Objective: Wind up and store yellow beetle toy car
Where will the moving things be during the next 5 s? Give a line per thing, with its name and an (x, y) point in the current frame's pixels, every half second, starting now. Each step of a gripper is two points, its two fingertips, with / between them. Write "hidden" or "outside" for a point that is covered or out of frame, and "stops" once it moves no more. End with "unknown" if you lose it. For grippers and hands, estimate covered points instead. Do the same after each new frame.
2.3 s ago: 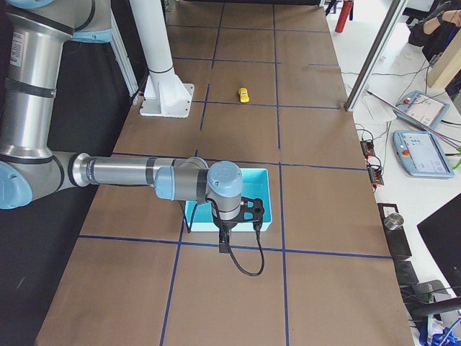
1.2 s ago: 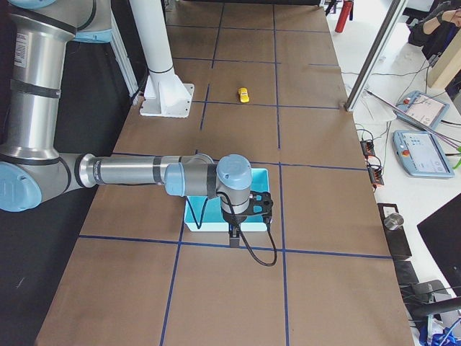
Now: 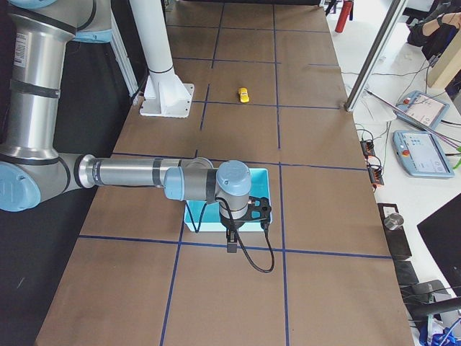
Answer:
robot's left gripper: outside outside (264, 8)/(256, 13) (260, 30)/(248, 34) (246, 55)/(231, 58) (240, 71)/(225, 71) (246, 79)/(231, 79) (250, 86)/(234, 87) (250, 89)/(234, 91) stops

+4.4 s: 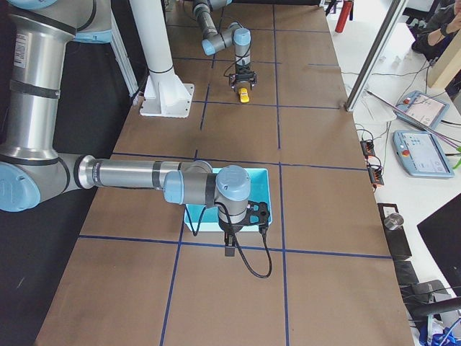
robot's left gripper: (250, 90)/(235, 92) (250, 92)/(235, 93) (250, 93)/(235, 94) (250, 94)/(236, 95) (247, 96)/(236, 97) (246, 97)/(236, 97) (247, 97)/(236, 97) (245, 97)/(238, 98) (247, 99)/(239, 99) (247, 103)/(240, 103) (245, 107)/(238, 106)

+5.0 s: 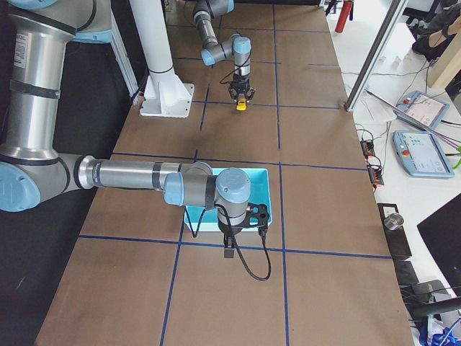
yellow beetle toy car: (241, 102) (240, 103) (239, 103) (238, 103) (238, 100) (239, 96) (233, 118) (223, 163) (221, 166) stops
robot's left gripper: (245, 107)/(238, 107) (243, 108)/(236, 107) (242, 108)/(235, 107) (242, 105)/(234, 104) (242, 99)/(235, 98) (244, 95)/(236, 94) (250, 89)/(236, 87) (255, 73)/(240, 72) (264, 49)/(249, 49) (272, 18)/(259, 22) outside/(261, 3)

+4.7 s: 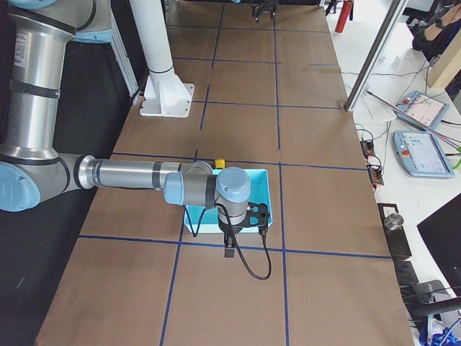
robot's left gripper: (272, 9)/(260, 14) outside outside outside stops
robot's right gripper: (231, 227)/(230, 252) (232, 225)/(231, 251) (234, 224)/(233, 249) (240, 206)/(244, 230) (255, 161)/(267, 181) (245, 135)/(260, 151) (234, 135)/(252, 146) (218, 140)/(237, 145) (214, 153)/(233, 153) (212, 159)/(231, 158) (208, 163)/(228, 162)

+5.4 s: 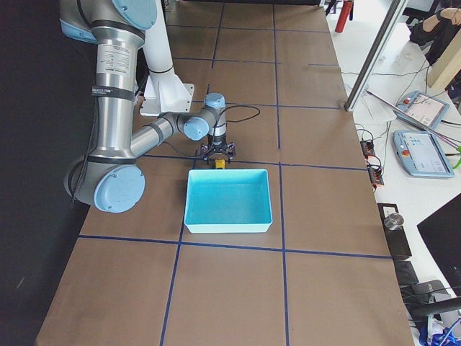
yellow beetle toy car: (220, 167) (220, 166) (221, 166) (224, 162) (234, 149) (235, 164) (235, 179) (237, 186) (238, 192) (240, 199) (240, 199)
robot's right gripper: (210, 164)/(229, 163) (209, 167)/(228, 166) (214, 169)/(223, 169) (218, 166)/(227, 165) (228, 149)/(238, 149) (232, 164)/(242, 163) (228, 180)/(239, 180) (225, 184)/(236, 185) (224, 185)/(235, 186) (221, 181)/(243, 183) (240, 192)/(263, 201)

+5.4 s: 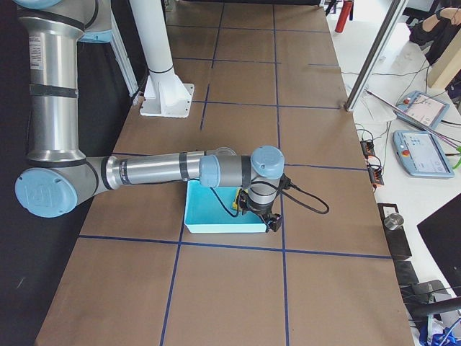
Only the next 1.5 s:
robot's right gripper: (245, 212)/(267, 227) (252, 214)/(258, 239) (255, 217)/(251, 243) (254, 219)/(250, 244)

